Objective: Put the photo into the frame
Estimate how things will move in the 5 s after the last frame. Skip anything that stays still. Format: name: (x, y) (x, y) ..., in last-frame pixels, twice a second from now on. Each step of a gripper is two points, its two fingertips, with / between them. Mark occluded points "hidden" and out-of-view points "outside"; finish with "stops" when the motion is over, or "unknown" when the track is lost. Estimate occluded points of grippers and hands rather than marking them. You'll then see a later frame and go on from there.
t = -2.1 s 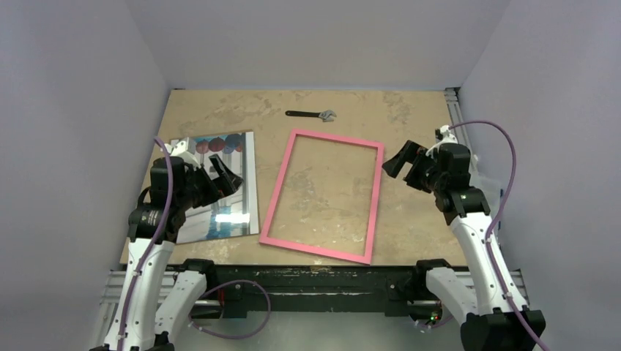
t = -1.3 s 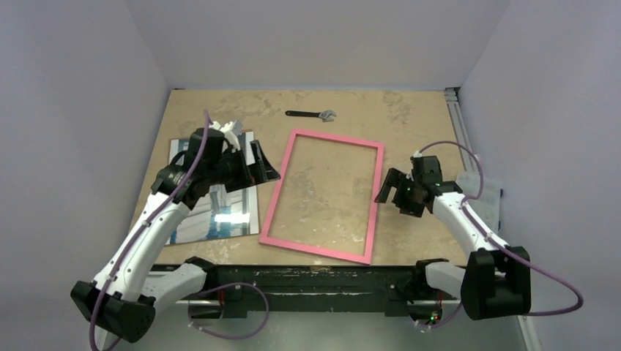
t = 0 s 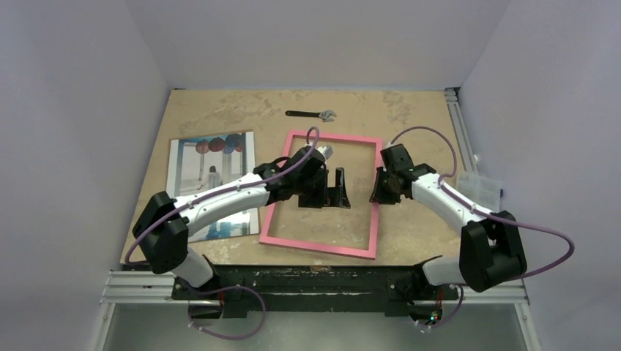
pink picture frame: (326, 191) (324, 187) (322, 183) (322, 178) (319, 182) (315, 178) (321, 177) (328, 176) (335, 175) (343, 170) (346, 168)
robot's left gripper: (323, 206)/(349, 205) (349, 214)/(370, 212) (373, 222)/(383, 220) (373, 222)/(378, 221) (368, 221)/(373, 220) (363, 219)/(368, 220) (363, 224)/(368, 225) (359, 223)/(369, 225) (338, 193)/(365, 199) (347, 188)/(377, 201) (357, 192)/(378, 204)
robot's right gripper: (373, 200)/(377, 201) (373, 194)/(378, 195) (371, 191)/(375, 193) (365, 185)/(378, 189) (374, 165)/(389, 174) (366, 155)/(373, 165) (366, 154)/(368, 159) (367, 157)/(368, 159) (382, 146)/(384, 149) (390, 144)/(394, 147) (390, 144)/(393, 147)

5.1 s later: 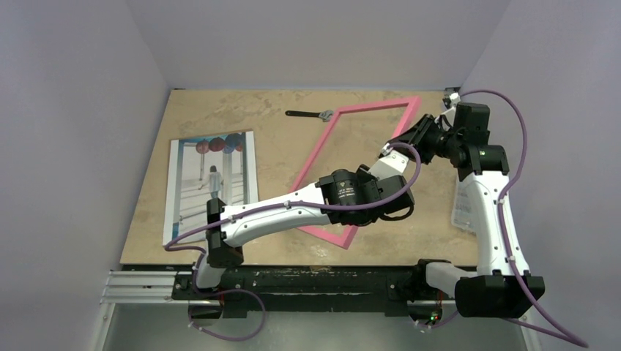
pink picture frame: (346, 168) (342, 165) (333, 181) (319, 178) (299, 173) (301, 174) (317, 175) (329, 180) (337, 187) (342, 191) (347, 190)
robot's left gripper: (356, 193)/(370, 202) (353, 193)/(361, 198) (345, 190)/(353, 195) (318, 177)/(327, 179) (285, 168)/(293, 167) (267, 171)/(274, 169) (278, 190)/(284, 188) (282, 201)/(289, 201) (287, 213)/(293, 212) (290, 217)/(296, 217) (293, 215)/(304, 215)
robot's right gripper: (390, 144)/(393, 147) (384, 139)/(390, 146) (380, 133)/(392, 145) (379, 141)/(391, 152) (376, 160)/(390, 172) (374, 172)/(389, 183) (372, 182)/(388, 192) (370, 194)/(388, 201) (374, 189)/(393, 196) stops

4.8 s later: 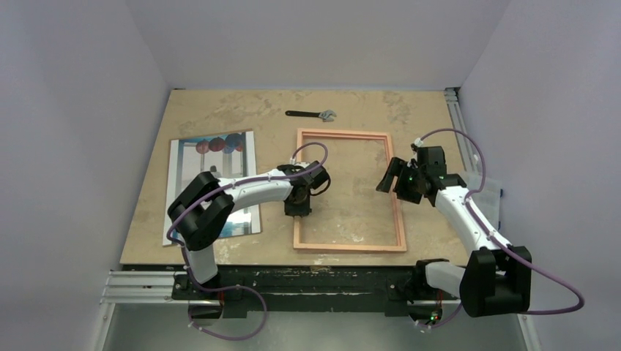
glossy photo print: (212, 185) (212, 185) (212, 185) (212, 185) (212, 185) (212, 185) (212, 185) (212, 185) (215, 185) (225, 185) (225, 185)
robot's left gripper: (295, 215)/(301, 215) (288, 215)/(307, 216) (297, 215)/(303, 215) (295, 215)/(310, 215) (285, 201)/(312, 199) (251, 197)/(277, 189) (225, 222)/(251, 213) (238, 226)/(263, 217) (258, 218)/(282, 211) (275, 211)/(298, 204) (247, 207)/(269, 197)
robot's right gripper: (378, 188)/(397, 195) (378, 187)/(397, 194) (377, 187)/(395, 194) (376, 186)/(394, 194) (376, 185)/(395, 193) (364, 189)/(382, 195) (348, 194)/(365, 199) (344, 198)/(362, 203) (344, 196)/(362, 200) (343, 195)/(361, 199) (328, 198)/(346, 201)

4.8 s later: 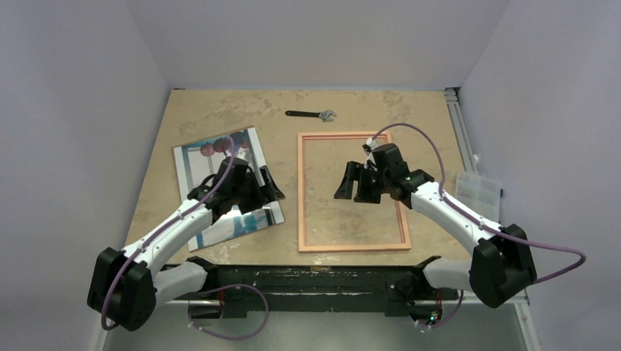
robot's left gripper: (262, 205)/(283, 196) (222, 223)/(246, 212) (236, 223)/(258, 212) (259, 208)/(279, 198) (256, 203)/(275, 194) (226, 205)/(247, 196) (217, 225)/(239, 215) (220, 230)/(241, 219) stops
robot's right gripper: (335, 196)/(353, 199) (307, 202)/(326, 203) (304, 205)/(322, 205) (303, 206)/(321, 206) (293, 198)/(311, 198) (277, 191)/(295, 191) (268, 187)/(286, 188) (264, 194)/(281, 196) (265, 193)/(279, 198) (264, 188)/(277, 193) (266, 193)/(277, 200)

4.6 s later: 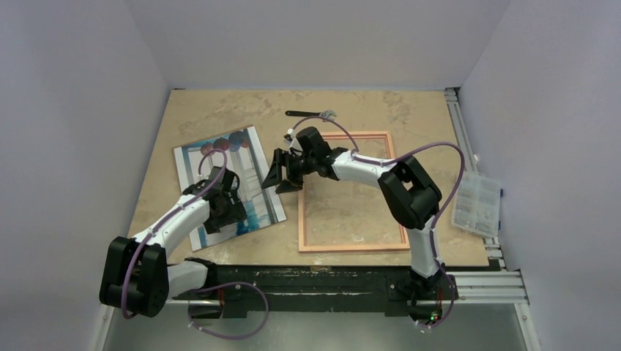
robot's left gripper: (220, 230)/(242, 220) (221, 229)/(241, 221) (226, 213)/(247, 205) (200, 210)/(220, 196) (189, 218)/(203, 196) (212, 204)/(227, 186) (224, 201)/(237, 184) (230, 198)/(246, 183) (230, 193)/(248, 178) (211, 177)/(232, 161) (209, 193)/(231, 176)
robot's right gripper: (263, 187)/(276, 192) (267, 195)/(276, 202) (270, 194)/(280, 200) (273, 194)/(285, 199) (272, 191)/(285, 195) (271, 192)/(283, 195) (268, 196)/(281, 199) (268, 202)/(282, 203) (257, 212)/(272, 208) (253, 216)/(268, 210) (258, 198)/(275, 193)

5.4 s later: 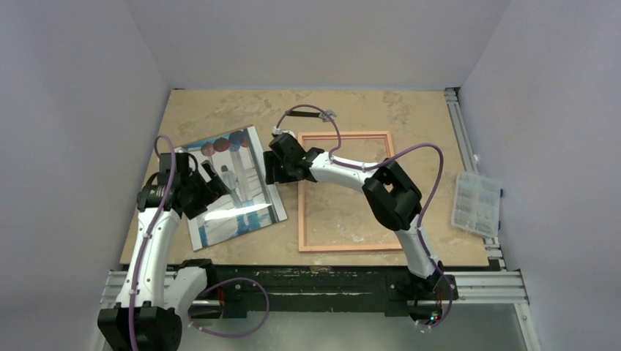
robot's left gripper: (207, 207)/(229, 191) (193, 205)/(216, 187) (183, 210)/(200, 189) (201, 199)/(216, 182) (200, 198)/(220, 182) (181, 201)/(201, 187) (200, 188)/(217, 178) (217, 189)/(236, 183) (224, 184)/(244, 186) (238, 184)/(255, 188) (253, 207)/(269, 207)
robot's right gripper: (267, 181)/(283, 179) (264, 189)/(279, 187) (263, 190)/(278, 188) (261, 193)/(275, 192) (263, 194)/(277, 194) (264, 194)/(277, 194) (262, 198)/(275, 199) (266, 197)/(277, 200) (267, 196)/(277, 196) (266, 197)/(274, 197) (274, 203)/(282, 203)

